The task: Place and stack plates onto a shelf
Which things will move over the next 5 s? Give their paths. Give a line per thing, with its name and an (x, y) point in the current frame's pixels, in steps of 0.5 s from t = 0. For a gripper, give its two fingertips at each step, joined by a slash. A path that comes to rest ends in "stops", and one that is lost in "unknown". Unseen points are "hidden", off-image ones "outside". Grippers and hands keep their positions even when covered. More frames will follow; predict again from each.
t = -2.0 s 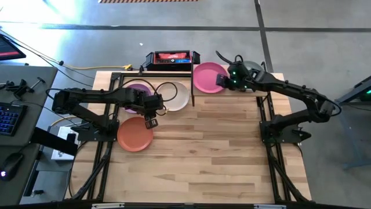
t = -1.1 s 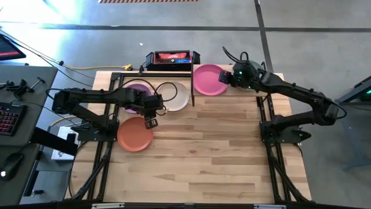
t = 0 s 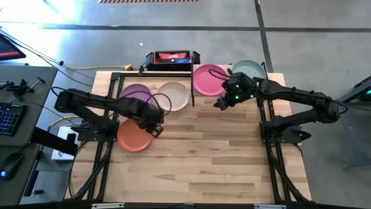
orange plate: (135, 134) (135, 134) (135, 134) (136, 134) (137, 133) (141, 129) (158, 111) (168, 98) (163, 84) (166, 87) (171, 85)
robot's left gripper: (149, 126)/(152, 129) (149, 134)/(152, 136) (150, 139)/(153, 141) (149, 139)/(152, 141) (148, 144)/(149, 144) (150, 142)/(150, 142) (156, 128)/(156, 128) (161, 114)/(160, 114) (156, 101)/(156, 101) (153, 102)/(153, 102) (156, 100)/(156, 100)
robot's right gripper: (214, 105)/(215, 104) (214, 107)/(216, 106) (215, 108)/(216, 106) (215, 108)/(216, 107) (215, 108)/(216, 107) (215, 108)/(216, 107) (210, 103)/(212, 101) (204, 86)/(205, 84) (199, 69)/(201, 68) (190, 70)/(192, 69) (186, 73)/(188, 72)

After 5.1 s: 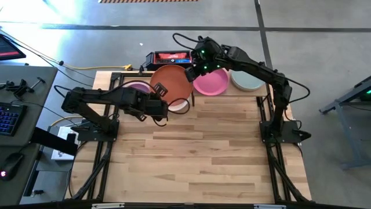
orange plate: (172, 85) (173, 83) (174, 82) (177, 84) (187, 78) (198, 72) (207, 68) (211, 70) (211, 75) stops
robot's left gripper: (158, 99)/(158, 99) (160, 97)/(160, 97) (161, 96)/(161, 97) (160, 94)/(159, 98) (155, 89)/(153, 95) (149, 82)/(149, 88) (146, 80)/(148, 85) (146, 75)/(148, 80) stops
robot's right gripper: (186, 73)/(189, 72) (190, 77)/(192, 75) (191, 75)/(191, 75) (192, 74)/(192, 74) (199, 72)/(199, 72) (209, 66)/(209, 66) (223, 60)/(223, 60) (224, 60)/(224, 60) (222, 65)/(222, 65) stops

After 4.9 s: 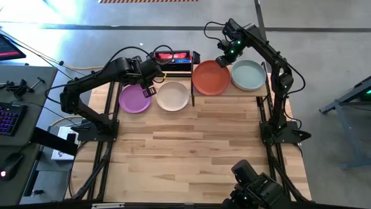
purple plate: (135, 98) (135, 98) (135, 98) (135, 98) (135, 98) (135, 98) (135, 98) (135, 98) (135, 96) (136, 93) (136, 91)
robot's left gripper: (147, 74)/(149, 79) (147, 74)/(149, 79) (147, 74)/(149, 79) (148, 76)/(151, 81) (148, 85)/(151, 90) (139, 99)/(143, 102) (141, 106)/(144, 109) (140, 110)/(143, 113) (139, 110)/(141, 113) (140, 112)/(140, 112) (141, 107)/(141, 108)
robot's right gripper: (221, 67)/(221, 67) (220, 67)/(221, 66) (220, 69)/(221, 68) (222, 67)/(223, 66) (212, 72)/(212, 71) (205, 83)/(206, 82) stops

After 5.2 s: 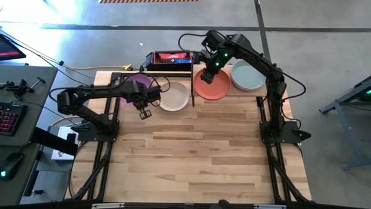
purple plate: (136, 89) (154, 73) (168, 72) (177, 75) (178, 75) (178, 75) (183, 74) (194, 71) (206, 69) stops
robot's left gripper: (141, 104)/(142, 104) (149, 91)/(149, 91) (156, 86)/(156, 86) (162, 87)/(162, 87) (163, 87)/(163, 87) (165, 88)/(165, 88) (166, 86)/(165, 90) (163, 81)/(163, 86) (161, 79)/(162, 84) stops
robot's right gripper: (202, 80)/(203, 78) (201, 69)/(202, 68) (195, 64)/(198, 61) (193, 67)/(196, 64) (193, 71)/(196, 68) (195, 69)/(195, 69) (196, 68)/(196, 68) (209, 61)/(209, 61) (223, 59)/(223, 59) (219, 62)/(219, 62) (217, 64)/(217, 64)

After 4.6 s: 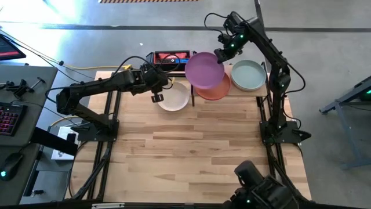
purple plate: (205, 71) (205, 71) (216, 80) (217, 80) (212, 78) (211, 79) (211, 80) (212, 82) stops
robot's right gripper: (218, 63)/(218, 63) (219, 63)/(219, 63) (231, 74)/(231, 74) (231, 74)/(231, 74) (228, 73)/(228, 73) (225, 75)/(225, 75) (225, 76)/(226, 76) (226, 79)/(229, 79) (228, 79)/(231, 78) (230, 84)/(233, 83) (219, 100)/(221, 99)

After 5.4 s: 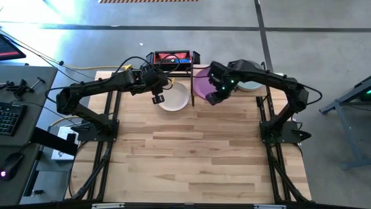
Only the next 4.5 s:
white plate: (173, 96) (173, 96) (173, 96) (173, 96) (173, 96) (172, 97) (171, 100) (170, 102) (168, 103) (164, 103)
robot's left gripper: (161, 80)/(162, 85) (161, 80)/(162, 85) (158, 85)/(160, 90) (151, 90)/(155, 93) (153, 92)/(156, 94) (155, 98)/(159, 100) (157, 99)/(158, 99) (158, 99)/(158, 99) (157, 96)/(157, 96) (151, 92)/(151, 92)
robot's right gripper: (214, 103)/(217, 102) (213, 97)/(216, 95) (212, 99)/(214, 98) (212, 100)/(214, 99) (211, 100)/(213, 98) (211, 100)/(213, 98) (211, 100)/(213, 98) (211, 100)/(213, 98) (211, 100)/(213, 98) (201, 93)/(203, 91)

